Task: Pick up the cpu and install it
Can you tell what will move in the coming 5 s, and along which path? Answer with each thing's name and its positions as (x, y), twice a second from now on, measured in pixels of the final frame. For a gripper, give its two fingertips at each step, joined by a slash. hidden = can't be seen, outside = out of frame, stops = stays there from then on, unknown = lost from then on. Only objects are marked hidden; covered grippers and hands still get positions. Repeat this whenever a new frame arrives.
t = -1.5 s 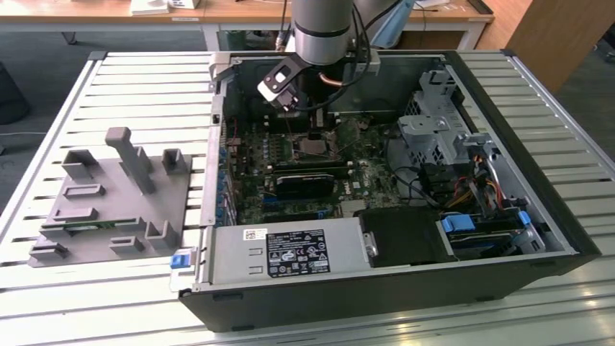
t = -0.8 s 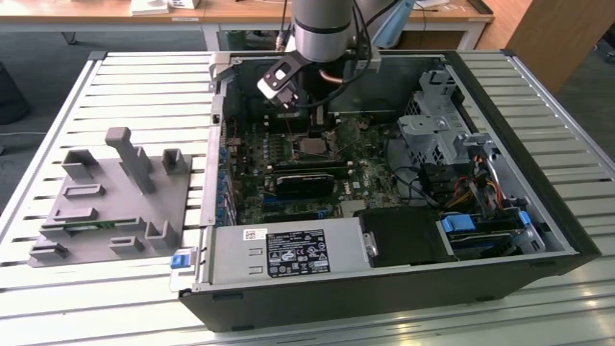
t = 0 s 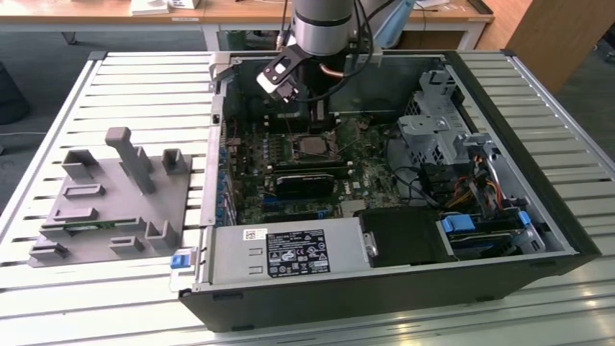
gripper: (315, 139)/(315, 139) (315, 137)/(315, 136) (316, 133)/(315, 133) (316, 130)/(316, 130) (316, 131)/(316, 131) (317, 135)/(317, 134) (324, 135)/(324, 135) (332, 135)/(332, 134) (332, 132)/(332, 132) (336, 132)/(336, 132) (344, 131)/(344, 131)

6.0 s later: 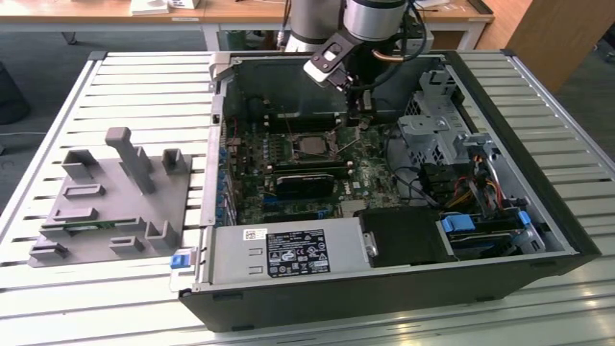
gripper: (352, 131)/(352, 131) (357, 130)/(357, 130) (361, 129)/(361, 128) (363, 128)/(363, 128) (366, 126)/(366, 126) (368, 127)/(368, 126) (369, 129)/(369, 128) (368, 132)/(368, 132) (360, 133)/(360, 133) (355, 134)/(355, 133) (354, 134)/(354, 134)

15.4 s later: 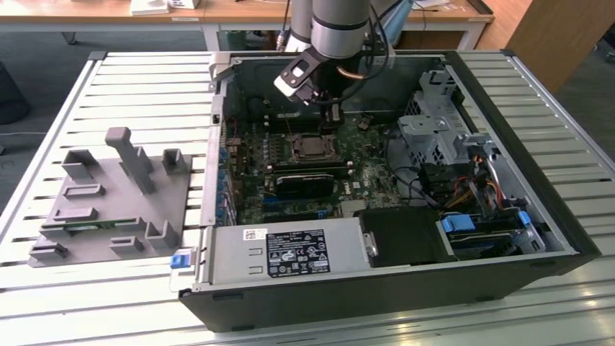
metal CPU socket retention plate: (322, 134) (319, 136) (317, 138) (315, 140) (315, 142) stops
gripper: (324, 140)/(324, 140) (320, 142)/(320, 142) (317, 145)/(317, 145) (310, 146)/(310, 146) (305, 148)/(305, 147) (303, 150)/(303, 149) (303, 151)/(303, 151) (304, 152)/(303, 151) (306, 152)/(306, 151) (307, 147)/(307, 147) (309, 147)/(309, 146)

